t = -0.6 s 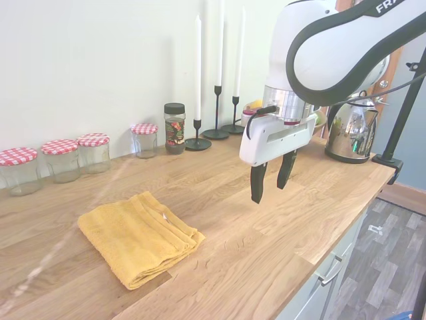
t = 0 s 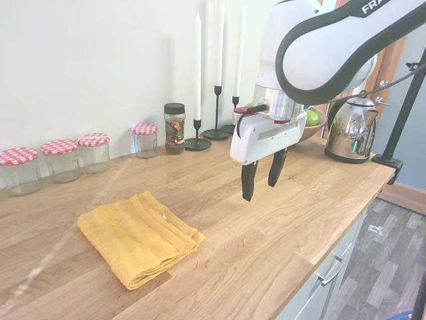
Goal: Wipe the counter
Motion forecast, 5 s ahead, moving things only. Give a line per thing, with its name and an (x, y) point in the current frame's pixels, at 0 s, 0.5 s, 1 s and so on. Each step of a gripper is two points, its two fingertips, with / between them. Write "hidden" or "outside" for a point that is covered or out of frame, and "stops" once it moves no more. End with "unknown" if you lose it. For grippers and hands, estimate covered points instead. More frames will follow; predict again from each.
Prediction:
yellow towel: (139, 237) (139, 237) (139, 237) (139, 237) (139, 237) (139, 237) (139, 237) (139, 237) (147, 234) (155, 228) (170, 218)
robot gripper: (248, 201)/(272, 186) (201, 200)/(229, 182) (159, 201)/(189, 180) (137, 214)/(168, 188) (132, 239)/(162, 209) (132, 249)/(162, 216) (132, 250)/(162, 216) (132, 251)/(160, 217) (140, 243)/(156, 221) (149, 236)/(160, 219) (165, 225)/(172, 212)

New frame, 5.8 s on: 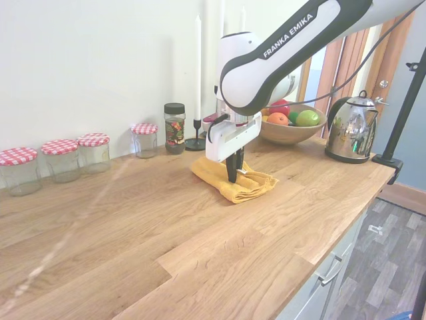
yellow towel: (233, 179) (256, 171) (276, 165) (284, 164) (270, 170) (234, 189) (190, 213) (154, 231) (140, 240) stops
robot gripper: (232, 183)/(238, 173) (256, 176)/(262, 167) (275, 170)/(281, 162) (283, 168)/(289, 161) (269, 175)/(275, 167) (232, 194)/(239, 184) (186, 219)/(194, 207) (148, 239)/(156, 225) (134, 250)/(140, 234) (133, 251)/(139, 236) (134, 251)/(147, 227)

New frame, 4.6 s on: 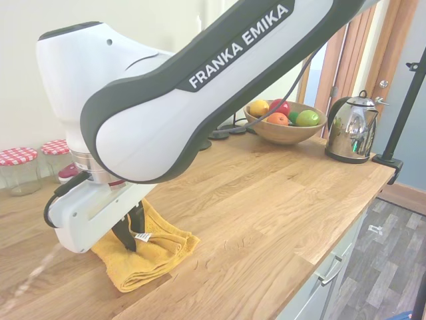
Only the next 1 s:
robot gripper: (132, 251)/(139, 236) (134, 251)/(149, 225) (129, 249)/(158, 219)

